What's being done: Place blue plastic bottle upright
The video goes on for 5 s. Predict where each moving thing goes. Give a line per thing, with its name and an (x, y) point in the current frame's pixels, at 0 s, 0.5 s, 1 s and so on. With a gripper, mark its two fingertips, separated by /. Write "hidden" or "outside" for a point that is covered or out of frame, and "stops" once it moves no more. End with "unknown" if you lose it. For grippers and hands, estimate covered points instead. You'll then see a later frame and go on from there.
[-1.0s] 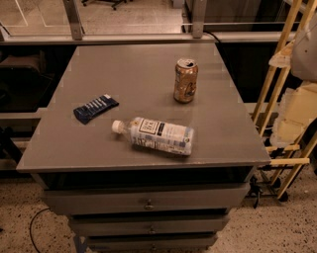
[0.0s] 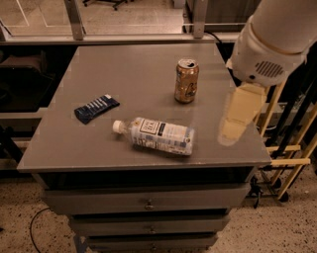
clear plastic bottle with blue label: (156, 136) (156, 136) (156, 136) (156, 136) (156, 136) (156, 136) (154, 138) (147, 119) (146, 96) (149, 88) (157, 77)
robot gripper with yellow fingers: (226, 143)/(231, 96) (198, 149)/(203, 101) (170, 155)/(174, 106) (151, 158)/(154, 110) (149, 156)/(151, 115) (147, 154)/(148, 120) (145, 150)/(147, 127) (138, 131)/(142, 110) (137, 108)/(139, 86) (139, 100)/(141, 78) (147, 89)/(149, 66)

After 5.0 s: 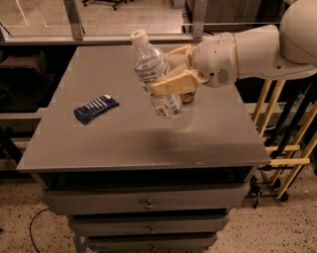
clear plastic bottle with blue label: (157, 77) (153, 85) (150, 89) (150, 92) (152, 94) (155, 96) (155, 97) (153, 97) stops
robot gripper with yellow fingers: (147, 89)/(149, 66) (142, 98)/(146, 75) (140, 100)/(144, 78) (140, 102)/(144, 80) (143, 104)/(148, 83) (147, 105)/(151, 85) (147, 107)/(152, 86) (145, 108)/(150, 85) (143, 110)/(149, 85) (152, 115)/(160, 77) (161, 119)/(171, 69)

